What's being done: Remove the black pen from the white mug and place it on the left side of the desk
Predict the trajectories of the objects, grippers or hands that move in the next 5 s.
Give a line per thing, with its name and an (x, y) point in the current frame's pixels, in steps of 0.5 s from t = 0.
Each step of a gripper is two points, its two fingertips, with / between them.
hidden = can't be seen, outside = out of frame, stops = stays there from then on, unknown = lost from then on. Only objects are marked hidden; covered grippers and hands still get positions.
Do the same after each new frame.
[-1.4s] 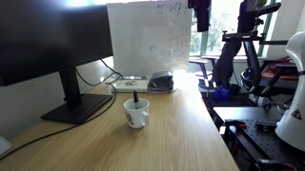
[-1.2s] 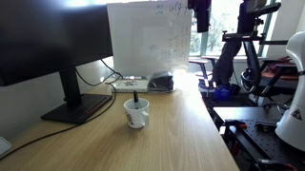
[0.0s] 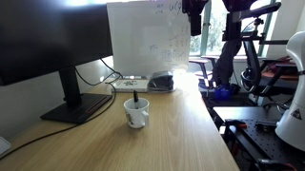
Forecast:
black pen: (137, 108) (137, 108) (137, 108) (137, 108) (137, 108) (137, 108) (137, 108) (136, 108) (135, 107) (134, 104) (147, 107)
gripper: (195, 37)/(229, 41) (174, 66)/(196, 75) (166, 73)/(193, 79) (165, 75)/(194, 79) (150, 86)/(174, 86) (135, 97)/(151, 94) (131, 105)/(147, 100) (129, 107)/(142, 103) (132, 108)/(137, 106) (130, 101)/(134, 99) (154, 89)/(158, 88)

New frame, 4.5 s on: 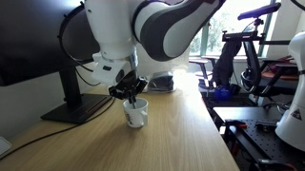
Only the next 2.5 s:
black pen: (133, 104) (146, 107) (159, 111) (158, 156) (118, 155) (85, 165)
gripper: (130, 102)/(133, 100) (153, 88)/(156, 87) (154, 105)/(158, 104) (148, 146)/(152, 143) (114, 145)/(119, 143) (91, 140)/(112, 134)

